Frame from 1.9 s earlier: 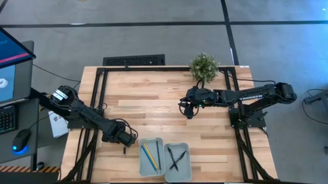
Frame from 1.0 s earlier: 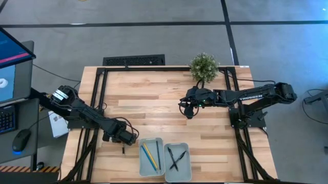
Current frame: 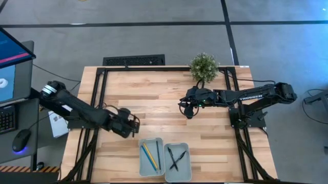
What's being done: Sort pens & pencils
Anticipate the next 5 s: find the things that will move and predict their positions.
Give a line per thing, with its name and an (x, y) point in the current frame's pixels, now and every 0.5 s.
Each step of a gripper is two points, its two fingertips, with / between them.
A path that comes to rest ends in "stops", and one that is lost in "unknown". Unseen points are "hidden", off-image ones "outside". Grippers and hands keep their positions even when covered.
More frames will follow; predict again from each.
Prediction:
black pen with grey band: (134, 126) (147, 118) (160, 110) (163, 106) (165, 103) (165, 103) (165, 102) (165, 102) (164, 105) stops
robot's left gripper: (135, 124)/(136, 124) (145, 101)/(146, 102) (161, 104)/(161, 105) (166, 103)/(166, 104) (165, 100)/(165, 101) (165, 100)/(165, 101) (165, 98)/(165, 99) (165, 99)/(165, 100) (166, 104)/(166, 105) stops
robot's right gripper: (178, 104)/(180, 100) (173, 105)/(173, 101) (172, 110)/(172, 102) (172, 108)/(171, 103) (171, 107)/(171, 103) (171, 106)/(172, 102) (172, 106)/(172, 102) (160, 111)/(160, 105) (159, 112)/(160, 106) (160, 116)/(161, 110) (160, 115)/(161, 111)

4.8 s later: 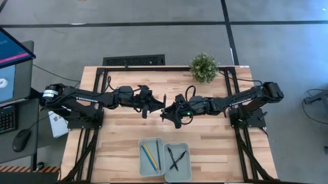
black pen with grey band: (164, 108) (164, 108) (164, 107) (164, 109) (166, 118) (176, 144) (175, 156) (175, 162) (173, 163) (172, 164) (170, 165)
robot's left gripper: (166, 105)/(165, 106) (166, 104)/(166, 105) (166, 103)/(166, 104) (166, 99)/(165, 104) (145, 90)/(142, 98) (144, 96)/(142, 103) stops
robot's right gripper: (160, 116)/(161, 111) (161, 114)/(161, 112) (161, 113)/(161, 112) (161, 114)/(161, 113) (163, 123)/(163, 122) (174, 150)/(175, 150) (176, 163)/(177, 162) (179, 167)/(181, 165) (178, 167)/(179, 166) (180, 168)/(181, 167) (179, 169)/(182, 167)

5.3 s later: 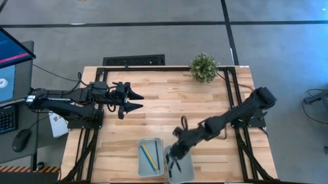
robot's left gripper: (144, 98)/(143, 105) (143, 90)/(144, 96) (141, 82)/(143, 89) (124, 65)/(129, 72) (121, 72)/(126, 78) (121, 82)/(124, 87) (123, 87)/(127, 92) (125, 91)/(128, 97) stops
robot's right gripper: (170, 157)/(173, 154) (172, 111)/(174, 103) (174, 81)/(177, 74) (199, 67)/(202, 61) (206, 80)/(208, 74) (207, 90)/(208, 84) (208, 96)/(209, 90) (205, 99)/(206, 93) stops

